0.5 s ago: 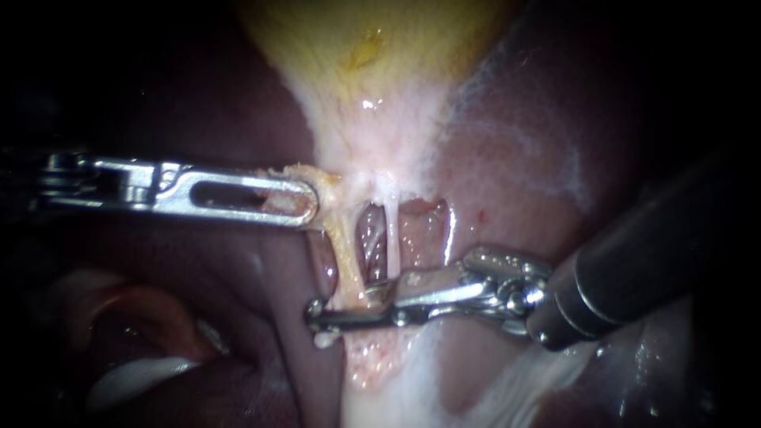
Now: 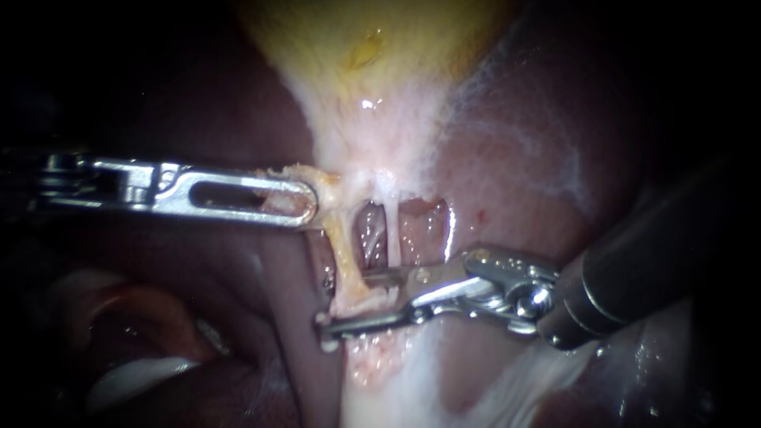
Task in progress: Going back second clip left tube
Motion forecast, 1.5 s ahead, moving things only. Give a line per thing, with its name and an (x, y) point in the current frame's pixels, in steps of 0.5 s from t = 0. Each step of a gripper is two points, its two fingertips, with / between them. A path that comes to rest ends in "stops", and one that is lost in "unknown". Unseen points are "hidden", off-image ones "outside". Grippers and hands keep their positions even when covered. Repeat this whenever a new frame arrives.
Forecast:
right gripper: (320, 329)/(327, 283) (335, 347)/(342, 284) (352, 327)/(359, 263) (421, 301)/(420, 226)

